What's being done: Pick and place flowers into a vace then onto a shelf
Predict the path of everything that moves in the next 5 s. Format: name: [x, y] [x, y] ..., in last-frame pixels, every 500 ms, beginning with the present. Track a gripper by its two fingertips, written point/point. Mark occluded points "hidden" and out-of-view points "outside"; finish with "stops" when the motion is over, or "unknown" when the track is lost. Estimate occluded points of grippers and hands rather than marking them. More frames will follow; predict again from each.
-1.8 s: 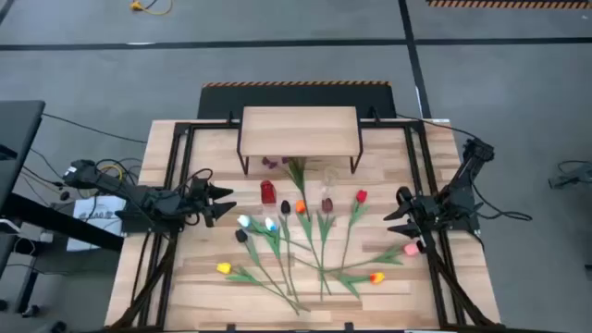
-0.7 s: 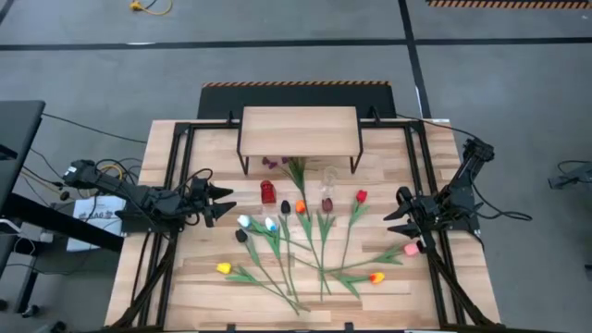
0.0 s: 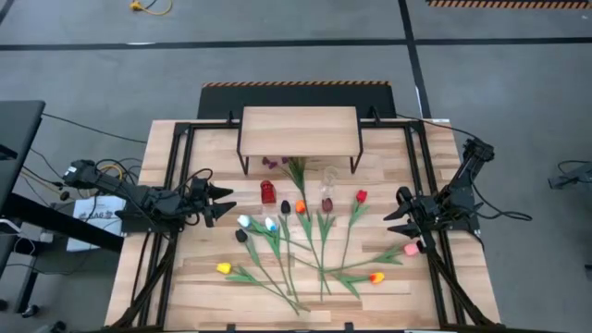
robot's right gripper: [387, 228]/[384, 220] [387, 228]/[384, 220] [391, 220]/[387, 211] [411, 171]/[406, 167] [370, 199]/[370, 196] [355, 215]/[358, 214] [354, 225]/[357, 224] [352, 222]/[357, 223] [349, 221]/[353, 222] stops

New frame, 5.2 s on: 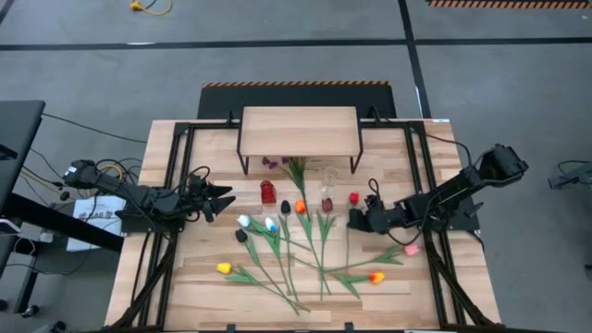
red tulip: [351, 227] [341, 212] [331, 197] [339, 156] [348, 131] [347, 132] [343, 137] [339, 144] [337, 154] [334, 160] [331, 161]
robot's left gripper: [233, 188]/[236, 198] [233, 188]/[237, 198] [233, 189]/[237, 198] [233, 188]/[237, 198] [232, 187]/[237, 199] [236, 216]/[230, 235] [234, 222]/[225, 242] stops
robot's right gripper: [347, 226]/[347, 226] [332, 235]/[332, 235] [323, 205]/[323, 205] [337, 148]/[337, 148] [345, 127]/[345, 127] [346, 124]/[346, 124] [338, 133]/[338, 133] [335, 136]/[337, 133] [333, 141]/[335, 138] [334, 151]/[336, 147] [341, 154]/[342, 150]

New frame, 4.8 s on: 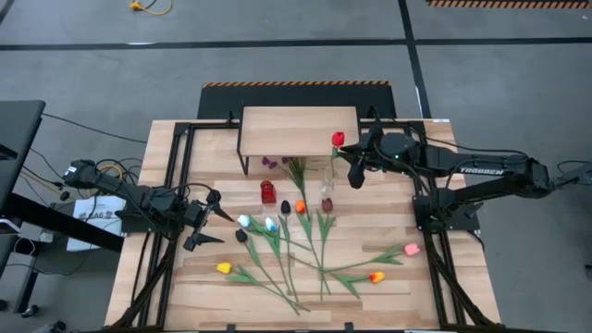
red tulip: [334, 161] [326, 162] [320, 163] stops
pink tulip: [377, 258] [377, 258] [377, 258] [377, 258] [377, 258] [377, 258] [377, 258] [378, 258] [379, 257] [385, 251] [385, 238]
robot's right gripper: [338, 153]/[339, 149] [346, 164]/[347, 160] [360, 197]/[360, 193] [380, 221]/[380, 216] [370, 247]/[369, 242] [369, 262]/[368, 258] [378, 266]/[377, 261] [389, 260]/[387, 256] [389, 258]/[388, 256] [395, 252]/[395, 252] [397, 246]/[397, 246]

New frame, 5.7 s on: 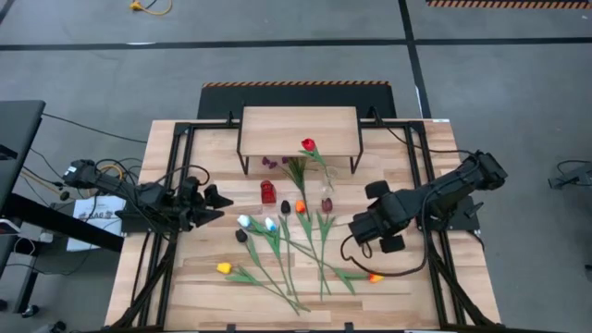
pink tulip: [381, 218] [356, 199] [338, 179] [329, 167] [328, 167] [327, 169] [327, 169] [327, 169] [328, 170] [322, 164] [306, 148]
robot's left gripper: [234, 203]/[225, 214] [230, 189]/[225, 205] [245, 197]/[241, 216] [270, 195]/[269, 214] [295, 192]/[295, 210] [312, 198]/[311, 215] [312, 200]/[312, 211] [312, 202]/[312, 202] [312, 201]/[312, 201] [305, 189]/[305, 189] [284, 162]/[284, 162]
robot's right gripper: [379, 217]/[379, 217] [350, 201]/[350, 201] [336, 173]/[336, 173] [332, 160]/[332, 160] [332, 164]/[332, 164] [332, 167]/[332, 167] [332, 167]/[332, 167] [332, 167]/[332, 167] [332, 170]/[330, 169] [334, 168]/[328, 164] [333, 161]/[331, 156]

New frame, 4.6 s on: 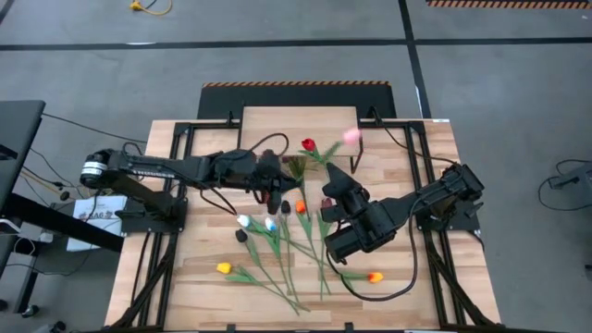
pink tulip: [320, 162] [303, 144] [290, 132] [290, 137] [291, 143] [290, 149] [288, 156] [289, 160] [295, 166] [315, 162] [326, 153]
robot's left gripper: [301, 183]/[301, 183] [281, 160]/[281, 160] [277, 159]/[277, 159] [278, 162]/[278, 162] [279, 167]/[279, 167] [279, 167]/[279, 167] [278, 180]/[278, 180] [278, 176]/[278, 179] [266, 151]/[269, 167] [258, 145]/[261, 161] [258, 145]/[261, 161]
robot's right gripper: [334, 167]/[328, 163] [332, 160]/[332, 154] [339, 165]/[346, 156] [290, 170]/[293, 160] [280, 158]/[285, 146] [281, 150]/[282, 148] [281, 151]/[281, 150] [282, 152]/[282, 152] [295, 172]/[295, 172] [320, 150]/[320, 150] [330, 144]/[330, 144]

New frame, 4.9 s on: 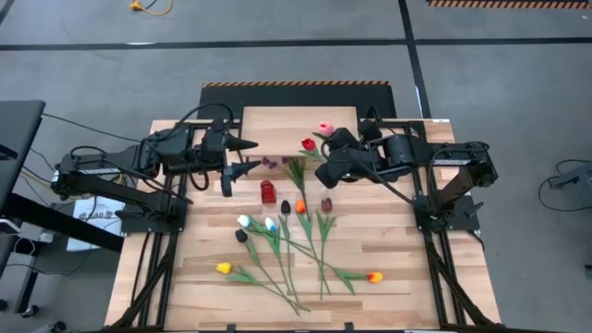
yellow-orange tulip: [341, 271] [341, 271] [341, 271] [341, 271] [341, 271] [341, 271] [341, 271] [341, 271] [341, 271] [342, 267] [359, 260]
robot's left gripper: [258, 145]/[261, 161] [258, 145]/[261, 161] [258, 145]/[261, 161] [258, 145]/[261, 161] [258, 145]/[261, 161] [258, 145]/[261, 162] [258, 154]/[259, 171] [259, 158]/[259, 175] [259, 158]/[259, 175] [259, 158]/[259, 175] [259, 164]/[258, 181]
robot's right gripper: [330, 144]/[330, 144] [334, 140]/[334, 140] [336, 146]/[336, 146] [333, 155]/[333, 155] [331, 163]/[336, 160] [328, 191]/[334, 183] [353, 245]/[355, 238] [358, 274]/[358, 266] [363, 280]/[364, 272] [365, 276]/[365, 273] [387, 267]/[387, 267]

